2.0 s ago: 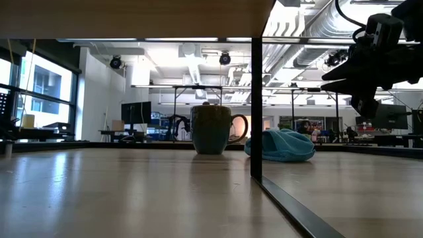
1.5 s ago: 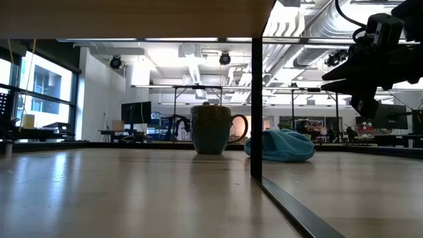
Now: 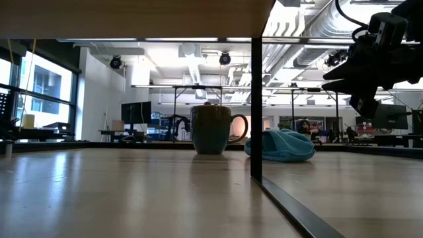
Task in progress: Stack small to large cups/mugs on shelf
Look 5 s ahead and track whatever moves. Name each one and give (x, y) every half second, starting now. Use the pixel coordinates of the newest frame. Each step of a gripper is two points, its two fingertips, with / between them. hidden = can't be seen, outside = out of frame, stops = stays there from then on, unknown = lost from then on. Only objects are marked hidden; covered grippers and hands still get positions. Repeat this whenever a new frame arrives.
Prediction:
robot's right gripper: (325, 79)/(323, 87) (325, 79)/(323, 87) (325, 79)/(323, 87) (325, 79)/(323, 87) (324, 79)/(323, 87) (326, 77)/(325, 85) (316, 40)/(314, 47) (308, 2)/(307, 7) (280, 8)/(280, 13) outside/(255, 4) outside

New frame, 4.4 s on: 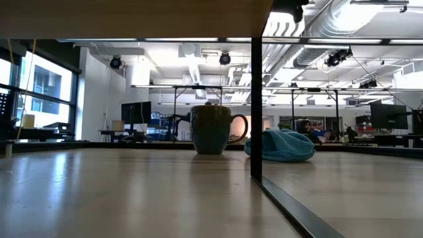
robot's right gripper: (256, 5)/(256, 9) outside outside (245, 30)/(246, 34) (232, 59)/(232, 63) (232, 82)/(233, 85) (222, 88)/(224, 91) (220, 101)/(222, 103) (217, 104)/(219, 106) (209, 108)/(211, 110) (211, 110)/(212, 111)

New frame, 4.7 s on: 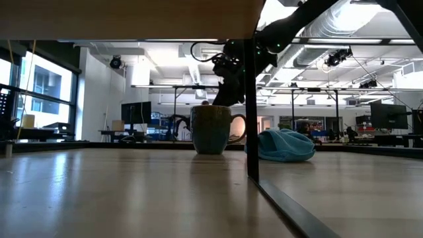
robot's right gripper: (211, 111)/(212, 112) (214, 112)/(215, 114) (218, 115)/(219, 116) (223, 114)/(224, 115) (220, 113)/(220, 113) (217, 112)/(217, 112) (217, 111)/(218, 113) (215, 106)/(217, 109) (212, 82)/(211, 84) (207, 87)/(206, 89) (205, 98)/(204, 99)

